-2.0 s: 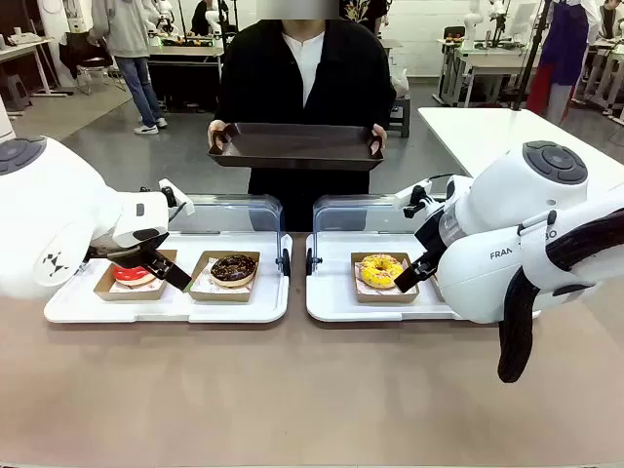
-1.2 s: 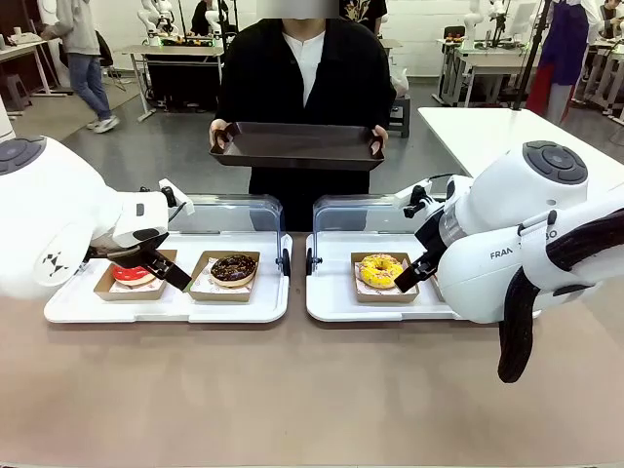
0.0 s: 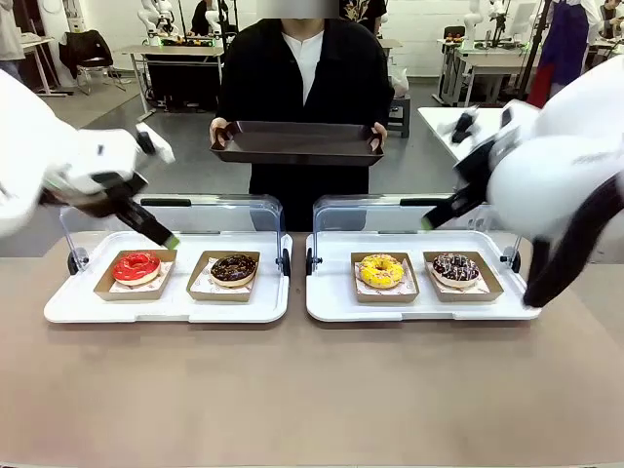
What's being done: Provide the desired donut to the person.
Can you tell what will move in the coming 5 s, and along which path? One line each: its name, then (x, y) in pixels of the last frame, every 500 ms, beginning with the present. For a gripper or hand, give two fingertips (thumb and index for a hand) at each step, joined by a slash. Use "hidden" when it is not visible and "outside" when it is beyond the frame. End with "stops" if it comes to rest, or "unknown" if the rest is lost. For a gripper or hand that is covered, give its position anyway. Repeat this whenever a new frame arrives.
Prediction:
hand on the left: (228, 123)/(222, 144) (227, 122)/(221, 142) (228, 122)/(223, 143) (228, 122)/(223, 143) (229, 122)/(223, 143) (228, 123)/(223, 144) (215, 116)/(213, 141) (183, 114)/(183, 145) (155, 138)/(147, 169) (136, 154)/(124, 184) (133, 155)/(124, 186)
robot's left gripper: (175, 247)/(147, 224) (115, 182)/(97, 164) (111, 174)/(93, 158) (87, 145)/(80, 139) (39, 107)/(46, 109) (2, 101)/(29, 113) outside/(27, 121) (4, 110)/(29, 120) stops
robot's right gripper: (459, 207)/(424, 226) (510, 156)/(489, 173) (521, 157)/(501, 172) (536, 119)/(559, 117) (581, 104)/(601, 93) (598, 113)/(619, 103) (607, 125)/outside (603, 132)/outside stops

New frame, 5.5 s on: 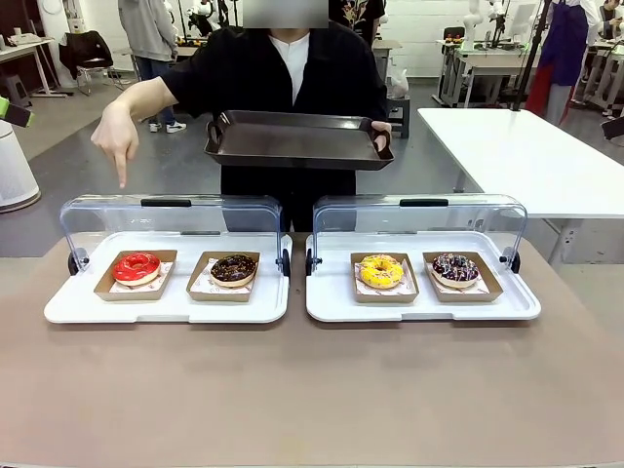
hand on the left: (131, 156)/(123, 187) (137, 151)/(128, 182) (141, 149)/(131, 179) (141, 152)/(131, 182) (141, 156)/(131, 187) (141, 157)/(131, 188) (142, 158)/(132, 190) stops
robot's left gripper: (3, 110)/(29, 121) (3, 110)/(29, 121) (3, 111)/(29, 122) outside outside (16, 254)/(37, 227) (25, 256)/(45, 228) (28, 262)/(48, 234) (71, 272)/(87, 238) (103, 289)/(118, 256) (127, 299)/(145, 269)

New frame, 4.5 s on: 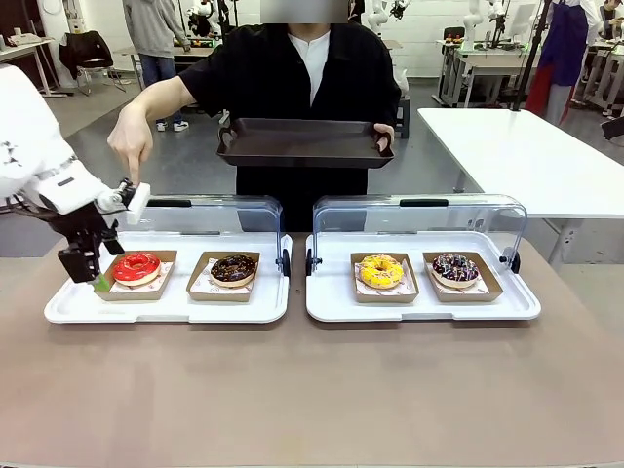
red glazed donut in a cardboard box: (136, 274) (136, 274) (136, 274) (136, 274) (136, 274) (137, 273) (137, 273) (105, 235) (72, 197) (52, 164) (82, 148)
hand on the left: (143, 159)/(136, 189) (145, 161)/(136, 192) (145, 161)/(136, 191) (145, 160)/(136, 191) (145, 160)/(135, 192) (145, 159)/(135, 190) (144, 158)/(135, 189) (145, 153)/(135, 182) (146, 149)/(135, 175) (159, 142)/(147, 166) (216, 128)/(211, 154)
robot's left gripper: (103, 289)/(118, 256) (127, 299)/(145, 269) (132, 302)/(150, 272) (132, 309)/(149, 278) (141, 303)/(146, 293) (143, 300)/(145, 296) (144, 297)/(144, 297) (107, 291)/(107, 291) (30, 249)/(31, 248) (43, 168)/(43, 168) (91, 153)/(92, 152)

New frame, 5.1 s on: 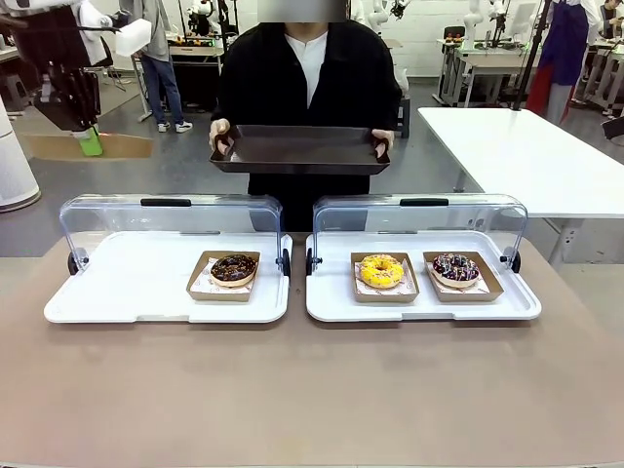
red glazed donut in a cardboard box: (88, 145) (87, 144) (89, 143) (115, 130) (168, 121) (205, 144) (225, 167) (229, 177) stops
hand on the left: (227, 125)/(224, 152) (209, 144)/(205, 175) (199, 152)/(192, 183) (197, 152)/(191, 186) (196, 154)/(192, 187) (194, 154)/(189, 187) (194, 155)/(190, 188) (193, 154)/(189, 187) stops
hand on the right: (372, 133)/(377, 156) (380, 148)/(387, 178) (379, 162)/(386, 185) (380, 165)/(386, 189) (383, 163)/(386, 189) (381, 161)/(383, 188) (381, 160)/(383, 188) (380, 160)/(383, 188) (378, 159)/(380, 186) stops
robot's left gripper: (95, 154)/(96, 154) (93, 153)/(93, 153) (93, 153)/(93, 152) (121, 134)/(121, 134) (179, 130)/(179, 129) (219, 153)/(219, 153) (238, 179)/(238, 179) (241, 195)/(241, 195) (234, 201)/(241, 187) (233, 198)/(243, 181) (232, 197)/(244, 177)

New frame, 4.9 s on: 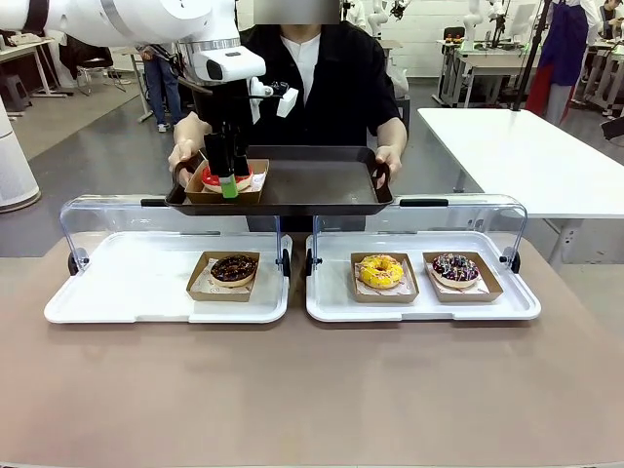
red glazed donut in a cardboard box: (227, 180) (222, 182) (222, 185) (224, 177) (226, 168) (239, 155) (256, 156) (256, 155) (252, 152) stops
hand on the left: (190, 152)/(186, 184) (185, 156)/(181, 186) (183, 158)/(180, 190) (185, 150)/(183, 182) (187, 143)/(186, 173) (204, 135)/(202, 161) (225, 139)/(223, 161) (225, 139)/(222, 159) (220, 137)/(217, 157) stops
hand on the right: (376, 159)/(378, 186) (372, 161)/(374, 189) (372, 163)/(373, 191) (370, 156)/(371, 184) (368, 150)/(369, 176) (369, 137)/(369, 162) (373, 141)/(373, 164) (370, 141)/(369, 163) (366, 141)/(365, 160) stops
robot's left gripper: (232, 197)/(244, 178) (224, 192)/(239, 174) (146, 154)/(178, 135) (109, 164)/(142, 141) (110, 162)/(144, 139) (101, 147)/(130, 123) (21, 139)/(45, 115) (8, 149)/(36, 125) (18, 143)/(46, 123) (20, 145)/(49, 126) (22, 146)/(51, 127)

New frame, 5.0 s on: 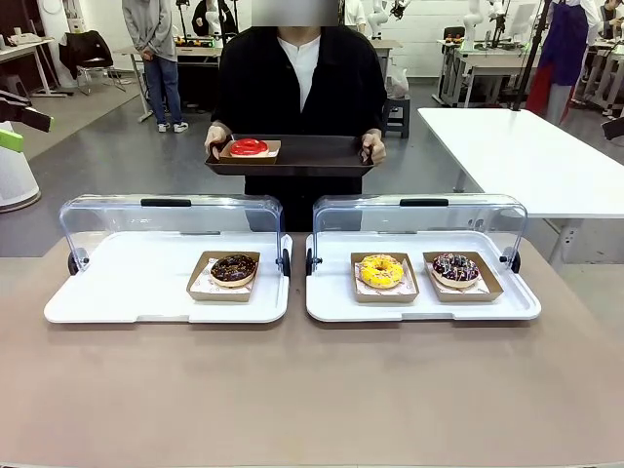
red glazed donut in a cardboard box: (251, 151) (246, 151) (246, 149) (240, 144) (235, 140) (232, 143) (231, 145) (236, 146) (242, 146) stops
hand on the left: (220, 137)/(216, 156) (218, 136)/(214, 156) (218, 135)/(213, 155) (212, 131)/(207, 151) (207, 128)/(202, 149) (204, 131)/(199, 151) (203, 133)/(198, 153) (208, 133)/(203, 152) (213, 132)/(208, 152) stops
hand on the right: (365, 141)/(364, 160) (374, 132)/(377, 155) (370, 152)/(371, 179) (365, 154)/(368, 183) (361, 156)/(365, 186) (360, 155)/(363, 185) (359, 154)/(362, 184) (362, 154)/(364, 184) stops
robot's right gripper: (606, 132)/outside (606, 132)/outside (606, 132)/outside (606, 132)/outside (606, 132)/outside (605, 124)/outside (541, 84)/(567, 68) (462, 116)/(473, 121) (427, 201)/(440, 226) (421, 233)/(432, 261) (421, 231)/(433, 258)

